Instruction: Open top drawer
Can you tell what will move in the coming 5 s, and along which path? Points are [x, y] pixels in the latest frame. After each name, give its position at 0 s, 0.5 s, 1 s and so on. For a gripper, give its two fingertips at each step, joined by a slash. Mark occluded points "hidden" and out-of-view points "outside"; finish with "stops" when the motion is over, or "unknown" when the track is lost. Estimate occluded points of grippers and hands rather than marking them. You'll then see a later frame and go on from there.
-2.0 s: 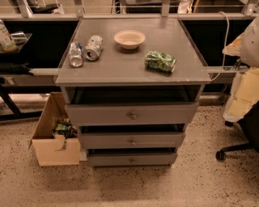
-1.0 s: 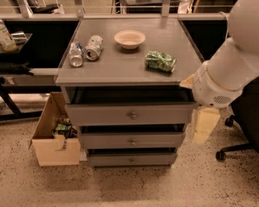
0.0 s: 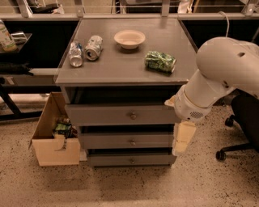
gray top drawer: [132, 99] [132, 99] [132, 99] [132, 99] [132, 99] [132, 99] [132, 99] [132, 100] [132, 102] [132, 104] [132, 105]
robot gripper: [165, 103]/[176, 154] [162, 103]/[173, 151] [161, 102]/[170, 147] [160, 100]/[168, 142] [159, 99]/[166, 137] [156, 99]/[162, 133] [155, 100]/[158, 127] [155, 103]/[157, 119] [155, 105]/[157, 117] [155, 107]/[157, 118] [155, 107]/[157, 119]

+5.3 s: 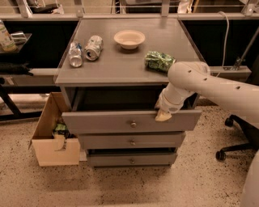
gray top drawer: [132, 106] [132, 106] [132, 106] [132, 106] [132, 107] [132, 108] [132, 111] [133, 114] stops
robot gripper: [155, 108]/[157, 120] [154, 105]/[159, 126] [153, 102]/[160, 133] [152, 101]/[161, 137] [151, 105]/[158, 138] [149, 110]/[155, 139] [149, 117]/[153, 132] [148, 120]/[152, 133] [148, 121]/[152, 133] [148, 122]/[152, 135] [147, 121]/[153, 138]

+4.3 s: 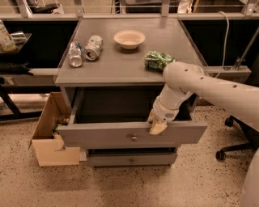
gray top drawer: [133, 115] [133, 115] [133, 115] [133, 115] [133, 115] [133, 116] [133, 118] [133, 119] stops
robot gripper: [148, 122]/[152, 133] [147, 121]/[152, 137] [146, 121]/[153, 141] [146, 120]/[157, 148] [146, 118]/[161, 156] [146, 121]/[161, 162] [145, 126]/[154, 158] [145, 128]/[151, 150] [144, 129]/[150, 149] [144, 129]/[149, 149] [144, 129]/[152, 154]

